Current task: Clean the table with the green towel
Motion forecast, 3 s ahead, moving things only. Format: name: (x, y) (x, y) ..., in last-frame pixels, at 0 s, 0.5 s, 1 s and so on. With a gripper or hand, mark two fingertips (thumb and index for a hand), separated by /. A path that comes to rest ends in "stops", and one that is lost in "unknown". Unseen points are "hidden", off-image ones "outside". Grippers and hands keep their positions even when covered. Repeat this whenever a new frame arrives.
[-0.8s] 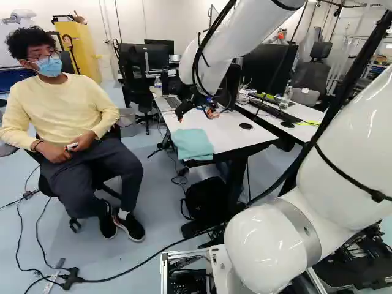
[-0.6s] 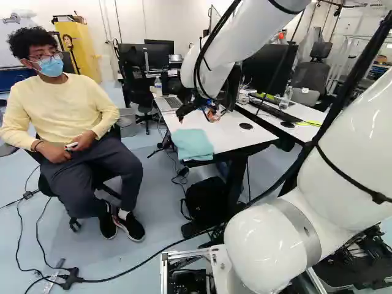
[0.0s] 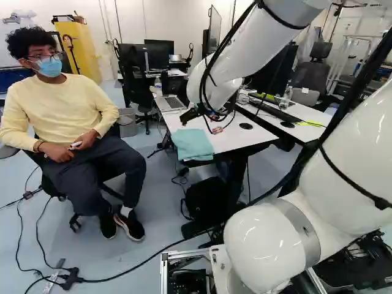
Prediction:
white marker pen: (76, 145) (82, 143) (88, 141) stops
seated person's left hand (as seen in image): (70, 149)/(74, 156) (77, 148)/(81, 154) (82, 146)/(86, 153) (85, 142)/(88, 148) (87, 139)/(90, 145) (88, 138)/(90, 146) (88, 138)/(93, 147)
seated person's right hand (as seen in image): (74, 142)/(75, 149) (80, 140)/(81, 147) (86, 138)/(87, 145) (91, 138)/(92, 143) (94, 137)/(94, 143) (93, 136)/(92, 143) (91, 136)/(89, 143)
second person's hand: outside (374, 239)/(361, 242) (389, 243)/(380, 244) (385, 248)/(374, 249) (383, 251)/(371, 253) stops
robot's right gripper: (184, 124)/(209, 121) (189, 127)/(214, 124) (194, 130)/(219, 128) (198, 132)/(224, 130) (201, 133)/(227, 132) stops

